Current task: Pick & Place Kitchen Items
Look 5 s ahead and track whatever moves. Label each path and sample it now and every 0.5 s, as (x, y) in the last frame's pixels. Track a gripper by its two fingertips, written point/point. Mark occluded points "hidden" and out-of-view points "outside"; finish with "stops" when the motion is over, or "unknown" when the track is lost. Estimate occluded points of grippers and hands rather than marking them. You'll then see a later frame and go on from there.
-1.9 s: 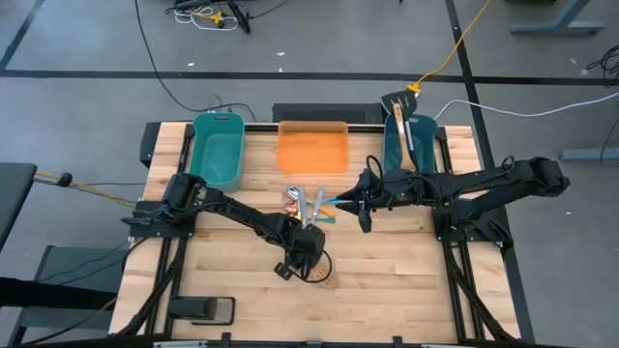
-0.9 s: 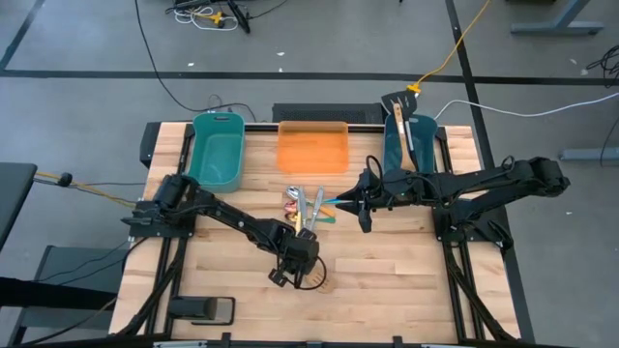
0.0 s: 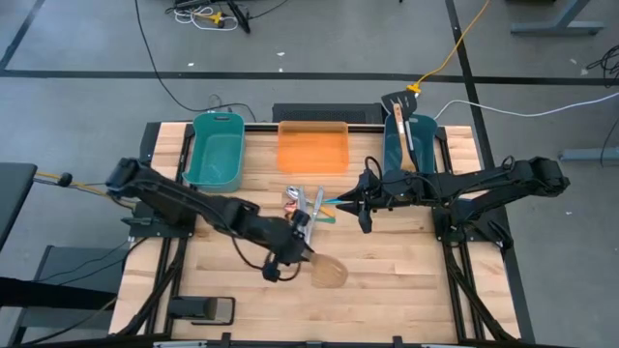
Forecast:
wooden slotted spatula: (311, 259) (315, 256) (321, 236) (323, 233) (330, 231) (341, 223) (346, 214) (347, 209) (345, 207) (343, 206) (357, 183)
robot's left gripper: (313, 254)/(309, 259) (322, 251)/(319, 258) (331, 229)/(328, 237) (332, 226)/(329, 234) (338, 227)/(336, 235) (348, 221)/(347, 230) (351, 210)/(351, 218) (351, 208)/(351, 216) (349, 202)/(350, 215) (333, 199)/(336, 210) (307, 203)/(309, 213)
robot's right gripper: (336, 207)/(337, 200) (333, 212)/(333, 203) (337, 231)/(334, 220) (332, 230)/(330, 218) (331, 234)/(329, 212) (330, 226)/(329, 205) (329, 216)/(329, 206) (329, 218)/(329, 210) (329, 216)/(329, 209) (329, 216)/(329, 208) (341, 194)/(343, 187)

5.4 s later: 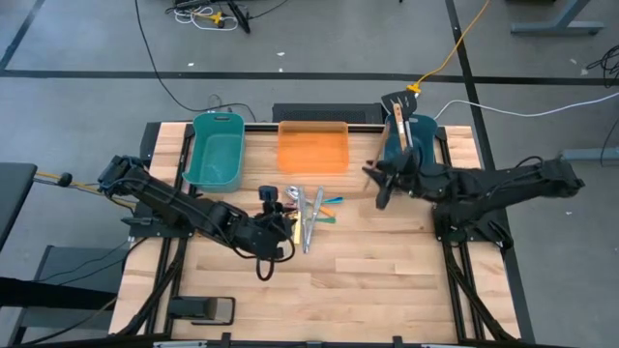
wooden slotted spatula: (377, 155) (392, 143) (407, 130) (416, 123) (406, 130) (405, 135) (402, 145) stops
robot's left gripper: (295, 209)/(296, 219) (290, 221)/(289, 231) (292, 227)/(292, 236) (295, 230)/(294, 240) stops
robot's right gripper: (363, 167)/(366, 162) (382, 142)/(387, 139) (402, 131)/(407, 129) (411, 140)/(417, 139) (406, 147)/(412, 146) (406, 149)/(412, 148) (403, 148)/(414, 146) (399, 144)/(406, 142) (381, 140)/(385, 138) (356, 183)/(358, 180) (338, 210)/(340, 207)

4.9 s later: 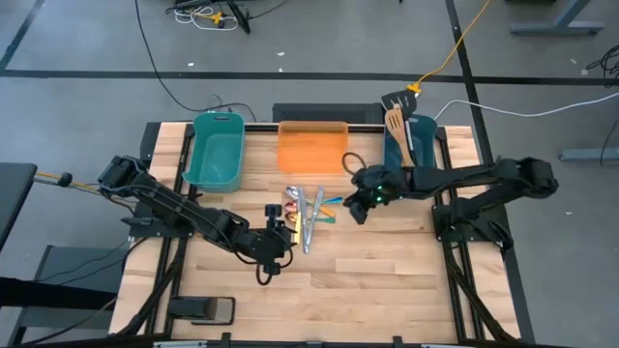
robot's right gripper: (343, 205)/(345, 202) (327, 227)/(328, 224) (324, 229)/(326, 224) (320, 232)/(324, 224) (316, 233)/(320, 226) (315, 231)/(319, 224) (313, 236)/(317, 229) (318, 229)/(320, 218) (319, 232)/(317, 222) stops

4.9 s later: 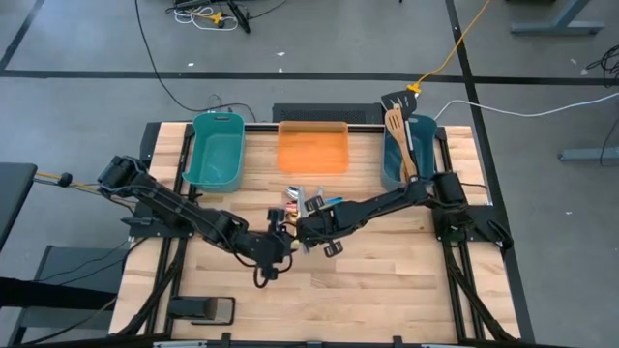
silver table knife: (313, 219) (313, 219) (313, 219) (314, 220) (315, 221) (316, 221) (319, 220) (323, 216) (326, 196) (323, 166) (320, 147)
robot's left gripper: (298, 239)/(297, 249) (289, 256)/(286, 266) (284, 262)/(280, 272) (284, 262)/(280, 272) (284, 261)/(280, 271) (284, 261)/(280, 271) (284, 261)/(280, 271) (284, 261)/(280, 271) (284, 262)/(280, 271) (285, 259)/(282, 269) (289, 255)/(286, 265)
robot's right gripper: (317, 230)/(314, 222) (316, 230)/(311, 220) (317, 232)/(312, 222) (315, 232)/(310, 221) (315, 234)/(310, 224) (315, 236)/(311, 228) (314, 235)/(314, 232) (317, 234)/(316, 231) (311, 209)/(311, 206) (307, 164)/(307, 160) (308, 143)/(308, 140)

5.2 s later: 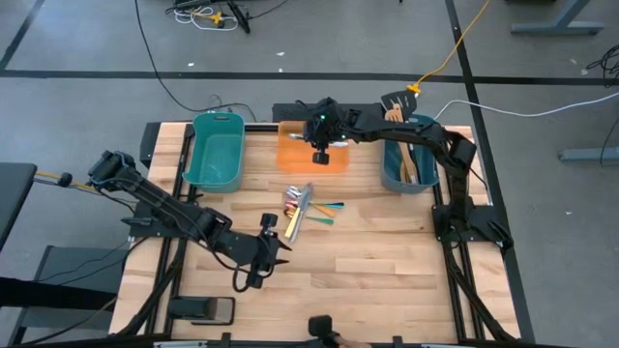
silver table knife: (319, 140) (316, 140) (315, 149) (315, 156) stops
robot's left gripper: (291, 250)/(288, 261) (293, 244)/(291, 254) (293, 244)/(291, 254) (294, 244)/(292, 254) (300, 245)/(298, 256) (288, 215)/(292, 223) (284, 214)/(289, 219) (284, 223)/(289, 228) (286, 228)/(291, 233) stops
robot's right gripper: (306, 141)/(306, 138) (303, 142)/(303, 139) (303, 143)/(304, 135) (301, 146)/(302, 139) (315, 180)/(315, 174) (335, 212)/(335, 208) (344, 216)/(344, 213) stops

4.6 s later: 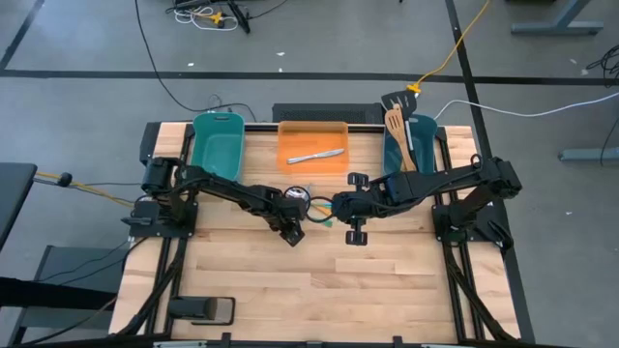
silver table knife: (302, 215) (311, 223) (315, 228) stops
gold table knife: (299, 211) (304, 210) (309, 206) (315, 199) (314, 187) (303, 165) (302, 145) (313, 129) (312, 128) (313, 130) (311, 134)
blue-handled spoon: (315, 207) (321, 217) (323, 223) (323, 226) stops
robot's left gripper: (285, 229)/(290, 234) (283, 230)/(286, 233) (287, 230)/(288, 232) (292, 224)/(293, 226) (291, 202)/(293, 205) (280, 180)/(282, 182) (284, 160)/(286, 162) (289, 152)/(291, 154) (291, 147)/(292, 149) stops

